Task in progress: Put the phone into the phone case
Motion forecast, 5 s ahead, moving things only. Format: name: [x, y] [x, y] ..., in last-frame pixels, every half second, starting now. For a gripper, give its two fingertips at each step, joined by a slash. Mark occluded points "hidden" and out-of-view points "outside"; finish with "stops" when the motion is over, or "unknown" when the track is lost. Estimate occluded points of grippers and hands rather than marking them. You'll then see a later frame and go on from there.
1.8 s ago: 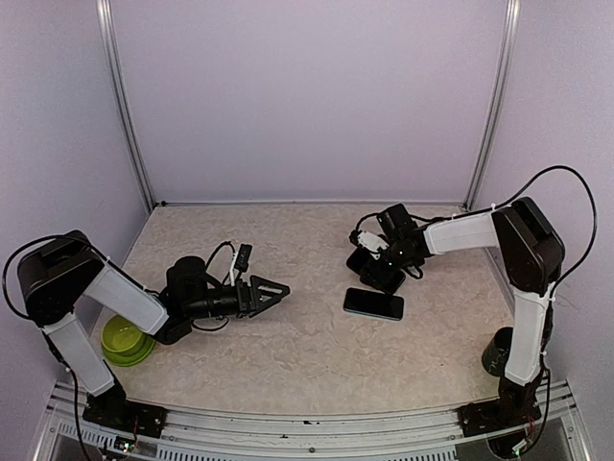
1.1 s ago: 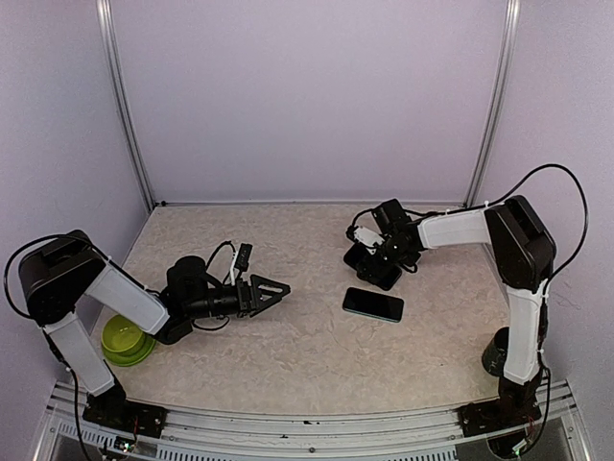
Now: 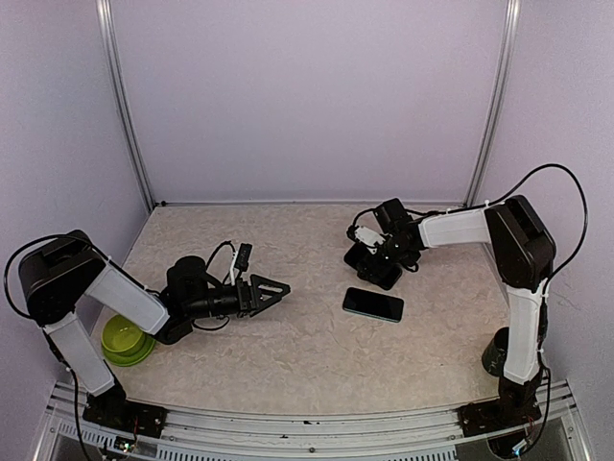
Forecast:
robot's right gripper: [363, 276]/[379, 258] [363, 276]/[381, 258] [364, 277]/[382, 258] [371, 271]/[394, 253] [392, 259]/[416, 248] [399, 260]/[416, 258] [402, 267]/[411, 265] [402, 270]/[411, 268] [403, 271]/[406, 270] [404, 271]/[407, 270] [408, 276]/[422, 278]

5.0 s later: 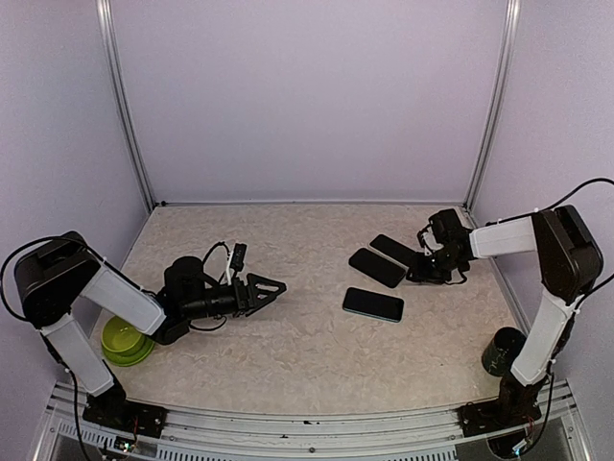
robot's left gripper: [275, 295]/[284, 287] [274, 291]/[282, 283] [273, 291]/[282, 283] [273, 291]/[282, 283] [272, 290]/[281, 282] [272, 289]/[280, 281] [255, 278]/[268, 266] [208, 266]/[234, 246] [181, 278]/[207, 253] [168, 285]/[190, 261] [182, 275]/[200, 256]
robot's right gripper: [408, 276]/[422, 278] [406, 269]/[416, 273] [404, 271]/[409, 273] [405, 269]/[406, 269] [406, 271]/[406, 271] [408, 263]/[408, 263] [391, 257]/[405, 261] [372, 267]/[389, 265] stops

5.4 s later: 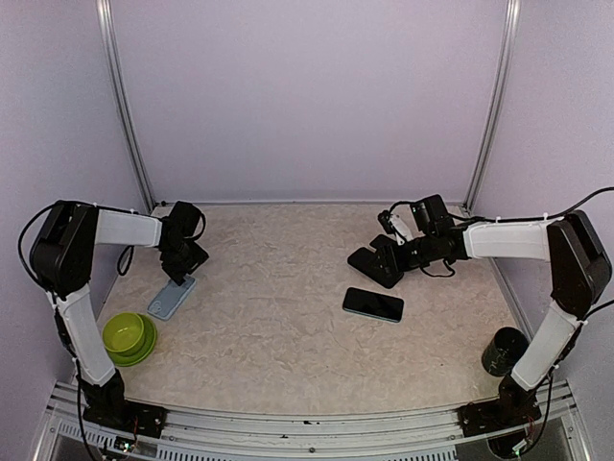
light blue phone case: [172, 298] [171, 294] [172, 286] [203, 288] [235, 288] [247, 292] [248, 296] stops
robot's left gripper: [183, 279]/[199, 263] [191, 276]/[195, 271] [194, 275]/[194, 275] [230, 278]/[230, 277] [265, 279]/[265, 278] [278, 291]/[279, 291] [275, 302]/[276, 302] [272, 292]/[284, 290] [267, 286]/[292, 281] [264, 285]/[296, 277] [264, 287]/[297, 279]
robot's right gripper: [368, 267]/[385, 262] [369, 265]/[386, 261] [369, 265]/[387, 261] [370, 265]/[388, 260] [371, 263]/[389, 258] [355, 279]/[370, 266] [357, 299]/[368, 282] [354, 303]/[364, 284] [354, 309]/[363, 288] [351, 313]/[359, 290] [349, 315]/[357, 289]

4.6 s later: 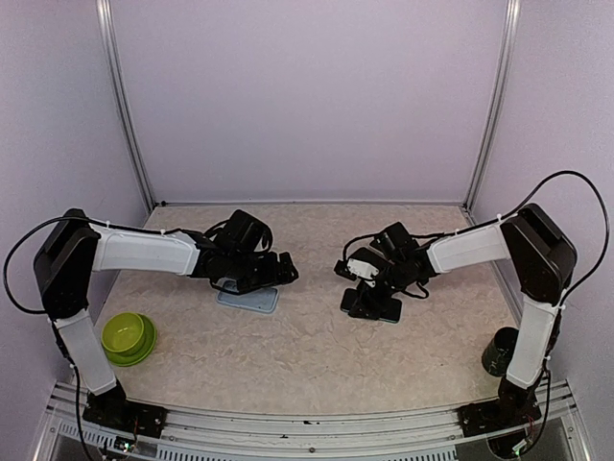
black phone with teal edge: [371, 304] [371, 304] [369, 306] [362, 307] [355, 301] [356, 298] [357, 296] [357, 296] [355, 295] [353, 292] [346, 292]
robot's left gripper: [264, 284]/[297, 276] [263, 288]/[296, 280] [263, 291]/[295, 282] [273, 290]/[302, 279] [279, 283]/[311, 275] [258, 254]/[296, 250] [251, 239]/[293, 239] [249, 232]/[293, 230] [280, 246]/[317, 254] [297, 264]/[322, 268] [312, 281]/[332, 285]
robot's right gripper: [351, 315]/[359, 290] [348, 313]/[356, 289] [345, 315]/[352, 293] [337, 312]/[344, 287] [331, 307]/[340, 279] [332, 301]/[342, 273] [332, 300]/[342, 272] [333, 300]/[343, 272] [330, 298]/[341, 270] [328, 294]/[339, 263] [320, 298]/[331, 266]

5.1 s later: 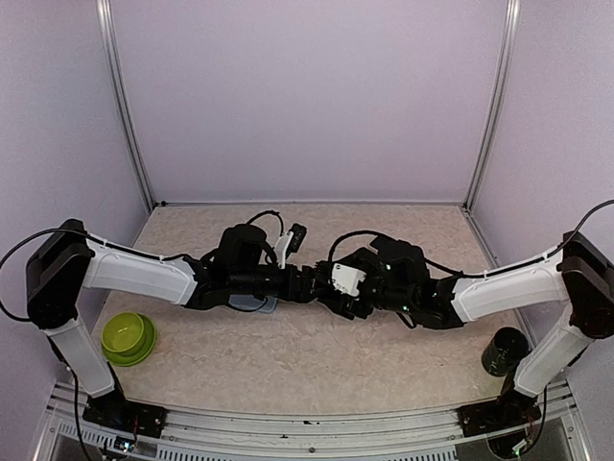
black phone with teal edge: [345, 292] [341, 292] [338, 289] [335, 285] [320, 266] [316, 263] [312, 260] [307, 254] [308, 246] [314, 246] [320, 252]
robot's left gripper: [313, 282]/[332, 285] [317, 284]/[329, 285] [322, 287]/[326, 287] [315, 284]/[317, 284] [302, 265]/[305, 265] [298, 265]/[301, 265] [295, 264]/[298, 263] [287, 258]/[289, 258] [287, 249]/[289, 249] [292, 248]/[293, 248] [299, 258]/[300, 258]
robot's right gripper: [320, 299]/[330, 266] [316, 300]/[326, 267] [317, 299]/[327, 266] [317, 296]/[331, 256] [326, 258]/[357, 220] [353, 221]/[397, 203] [345, 228]/[384, 212] [366, 212]/[391, 210] [356, 234]/[372, 237] [343, 251]/[355, 254] [335, 251]/[343, 255]

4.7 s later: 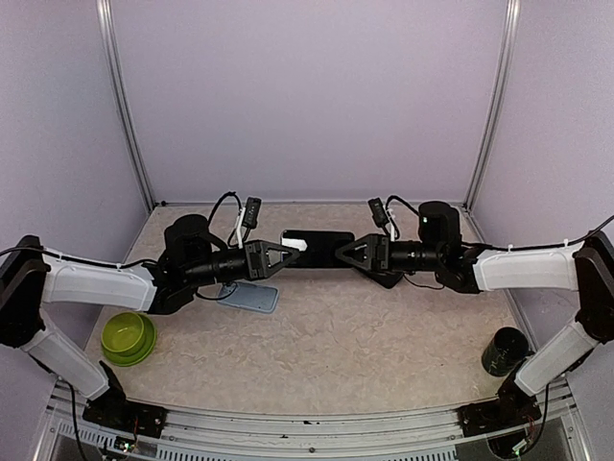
black phone with teal edge: [318, 250] [322, 254] [326, 258] [327, 256] [329, 260] [331, 266] [333, 267] [334, 267] [337, 268] [336, 276] [333, 282]
light blue phone case: [248, 297] [248, 297] [248, 297] [248, 297] [248, 297] [248, 297] [248, 297] [248, 297] [258, 300] [278, 304] [293, 307]
robot's left gripper: [296, 253]/[297, 252] [301, 260]/[302, 260] [304, 261]/[305, 261] [304, 259]/[305, 258] [293, 254]/[300, 250] [244, 250]/[264, 237] [214, 268]/[241, 252] [212, 284]/[239, 267] [227, 289]/[253, 273] [248, 296]/[275, 282] [263, 301]/[289, 287]
robot's right gripper: [338, 252]/[348, 256] [333, 252]/[338, 257] [331, 253]/[333, 258] [334, 252]/[334, 253] [335, 257]/[335, 257] [337, 262]/[337, 263] [337, 263]/[338, 264] [339, 265]/[340, 265] [341, 265]/[342, 265] [340, 270]/[341, 271] [337, 277]/[338, 278]

